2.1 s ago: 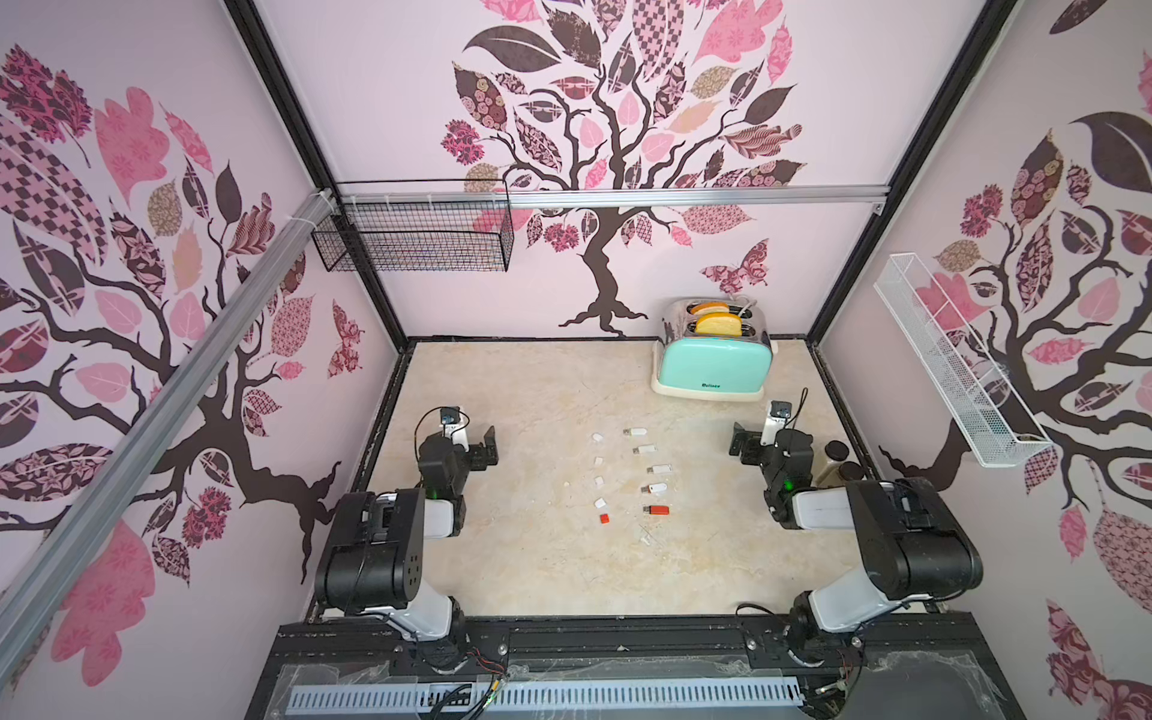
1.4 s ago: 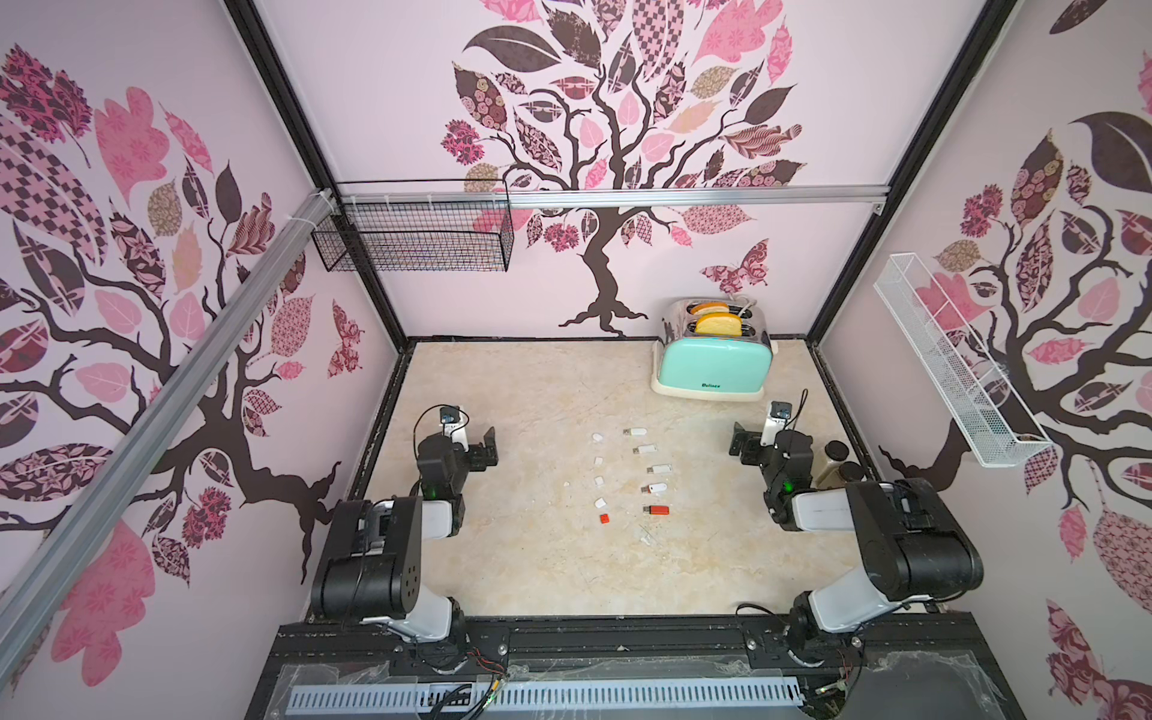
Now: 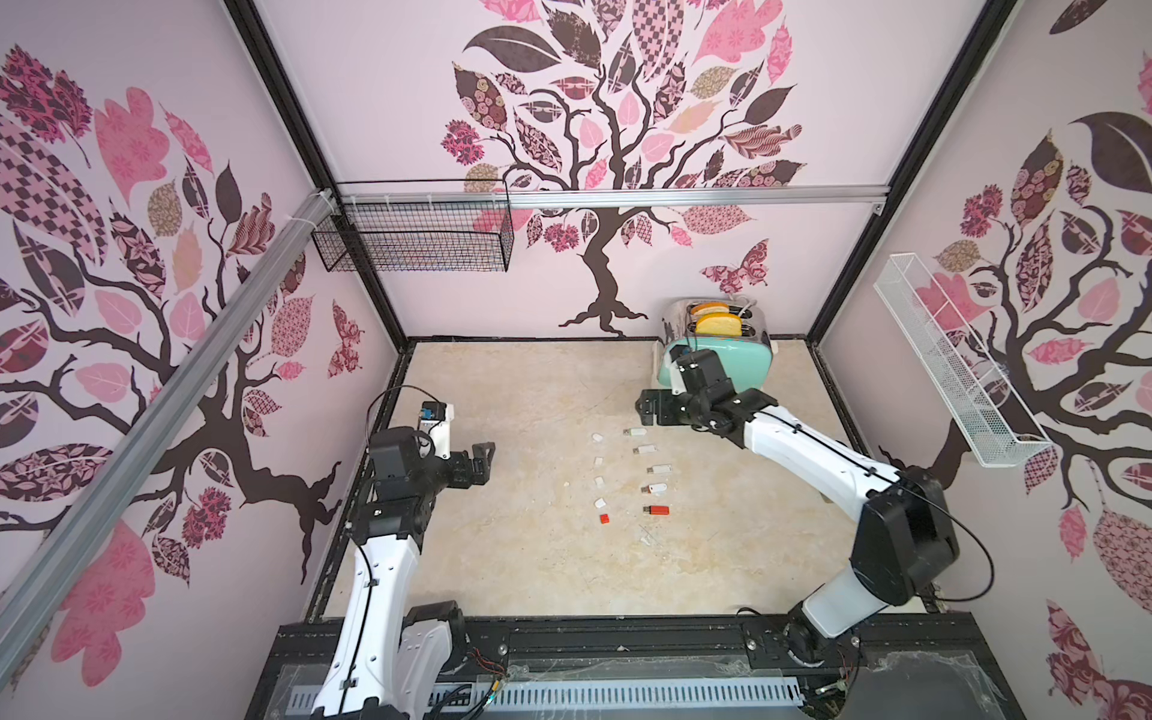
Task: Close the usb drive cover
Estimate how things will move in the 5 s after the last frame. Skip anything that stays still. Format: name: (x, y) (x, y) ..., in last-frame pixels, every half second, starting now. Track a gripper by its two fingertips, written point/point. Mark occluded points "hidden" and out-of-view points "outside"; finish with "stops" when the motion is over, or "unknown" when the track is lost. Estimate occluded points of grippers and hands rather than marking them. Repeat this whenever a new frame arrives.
robot's right gripper: (637, 405)/(676, 404) (591, 409)/(627, 401) (585, 420)/(618, 411) (578, 425)/(607, 417) (579, 439)/(601, 431) (585, 447)/(602, 438) (589, 442)/(604, 435) stops

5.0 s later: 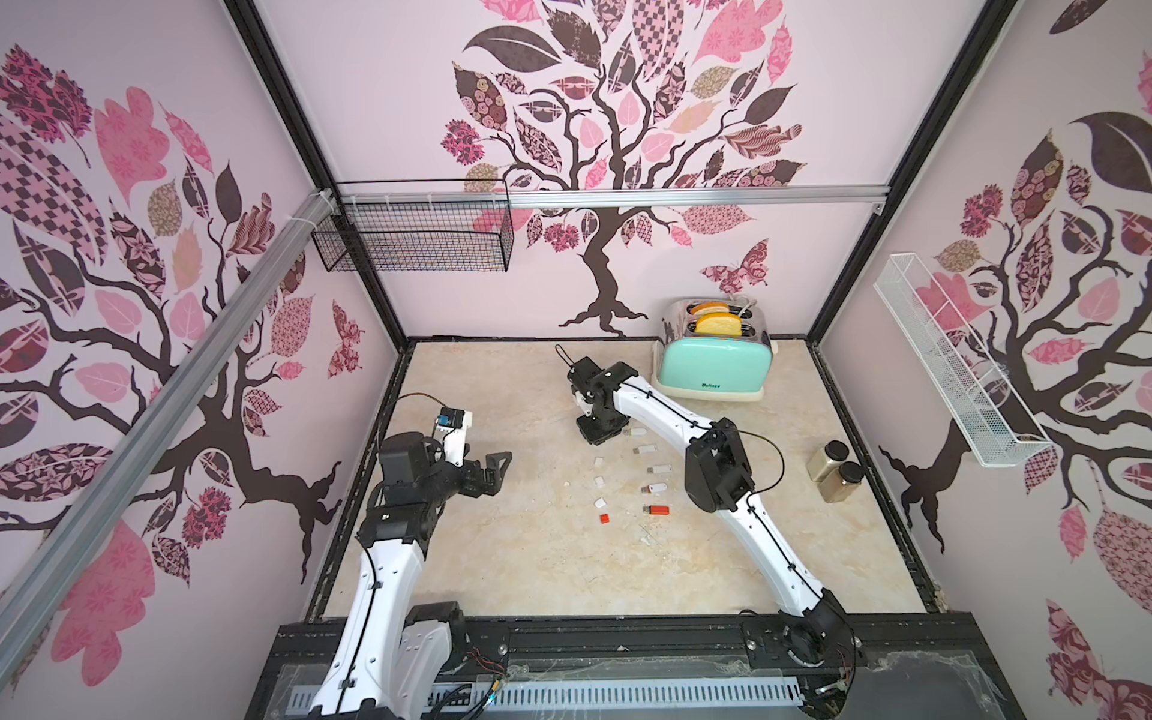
white USB cap: hidden hidden hidden hidden hidden hidden hidden hidden hidden (589, 462) (554, 460)
robot's left gripper: (469, 447)/(510, 456) (469, 447)/(511, 456) (469, 447)/(511, 456) (489, 435)/(528, 438) (527, 436)/(560, 432) (560, 448)/(583, 443) (583, 457)/(598, 451) (594, 463)/(604, 460) (598, 465)/(600, 464) (584, 455)/(586, 455) (546, 446)/(548, 445)
robot's right gripper: (594, 443)/(601, 439) (594, 444)/(603, 440) (597, 444)/(602, 441) (620, 454)/(625, 451) (633, 454)/(638, 451) (619, 470)/(623, 466) (603, 468)/(607, 463) (598, 470)/(602, 465) (598, 472)/(601, 467) (599, 475)/(610, 462) (616, 454)/(643, 437)

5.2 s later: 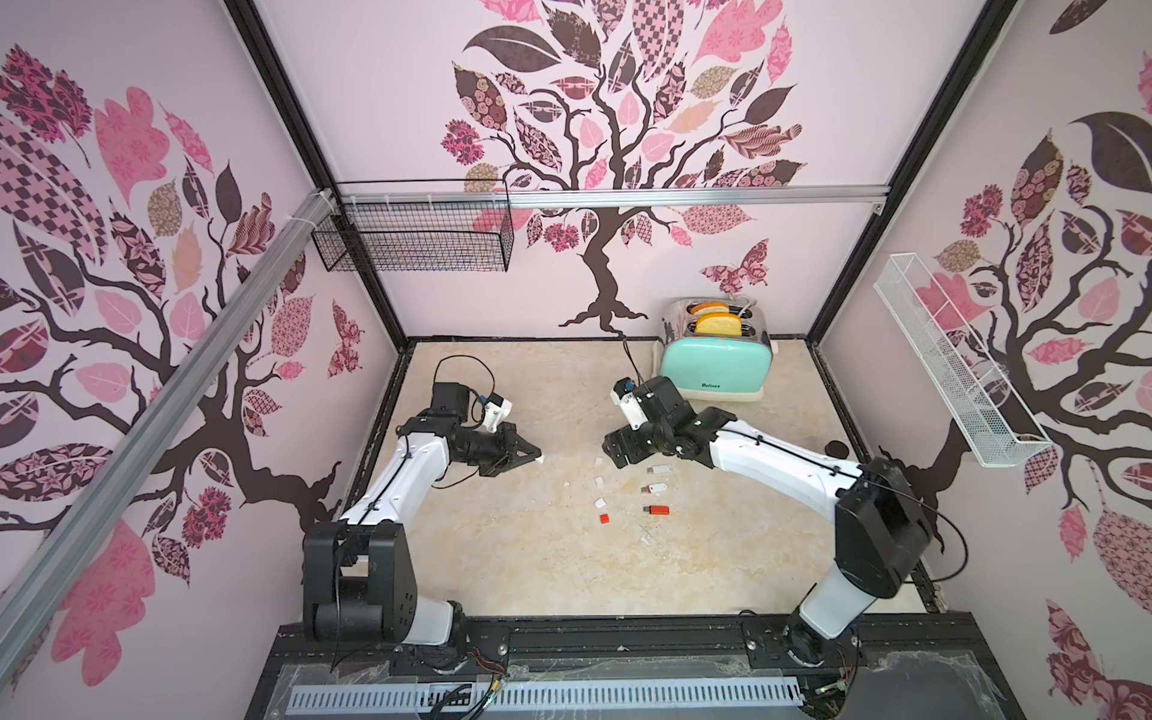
robot's right gripper: (604, 448)/(636, 431) (590, 425)/(625, 416) (594, 421)/(629, 416) (603, 425)/(637, 422) (606, 429)/(637, 426) (615, 441)/(642, 436) (619, 445)/(639, 438) (624, 441)/(637, 436) (630, 440)/(636, 437) (631, 442)/(635, 440) (620, 448)/(625, 445)

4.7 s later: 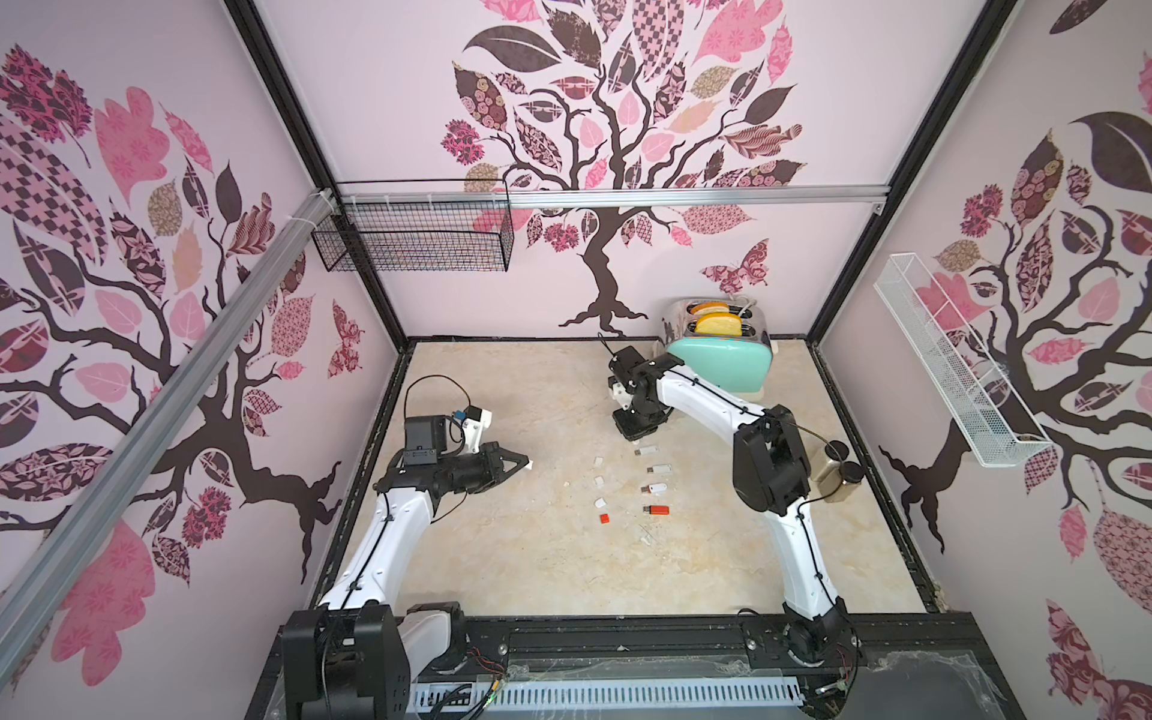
white USB cap: (529, 466) (536, 466) (546, 469) (550, 470) stops
robot's left gripper: (525, 462)/(526, 461) (532, 463)/(534, 462) (541, 465)/(543, 464) (547, 468)/(548, 467) stops
robot's right gripper: (629, 438)/(633, 436) (612, 458)/(617, 455) (582, 484)/(585, 479) (566, 488)/(569, 483) (564, 488)/(567, 482) (562, 487)/(565, 482) (563, 487)/(566, 482) (563, 482)/(566, 477) (560, 476)/(563, 471) (547, 475)/(559, 457) (557, 476)/(576, 448)

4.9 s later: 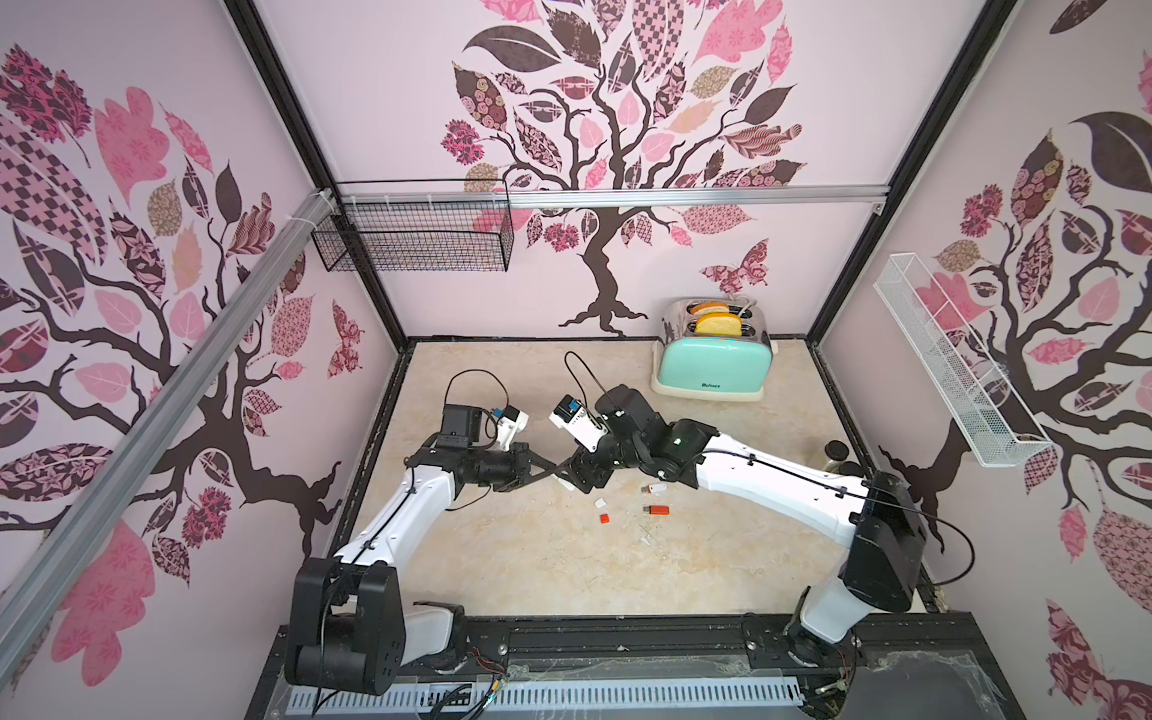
robot's left gripper: (553, 470)/(554, 469) (552, 468)/(554, 467) (553, 467)/(554, 466) (557, 468)/(559, 467) (544, 468)/(556, 461) (523, 466)/(544, 458) (513, 465)/(539, 456) stops
robot's right gripper: (555, 473)/(574, 444) (559, 487)/(573, 466) (563, 484)/(571, 474) (566, 483)/(570, 478) (584, 461)/(588, 456) (614, 430)/(617, 425) (617, 422)/(619, 416) (620, 430)/(621, 425) (621, 436)/(621, 431) (620, 442)/(622, 425) (618, 441)/(630, 410)

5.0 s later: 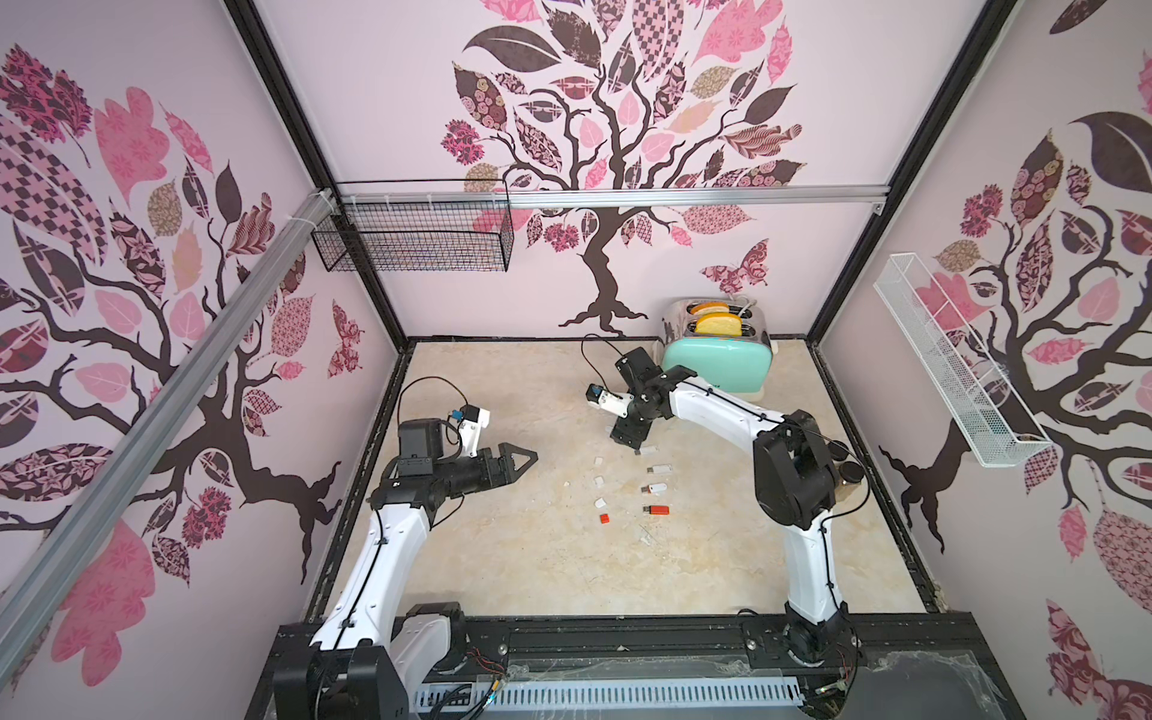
robot's right gripper: (618, 441)/(630, 410) (610, 446)/(624, 421) (593, 468)/(606, 444) (599, 467)/(614, 449) (602, 467)/(614, 451) (598, 473)/(608, 460) stops

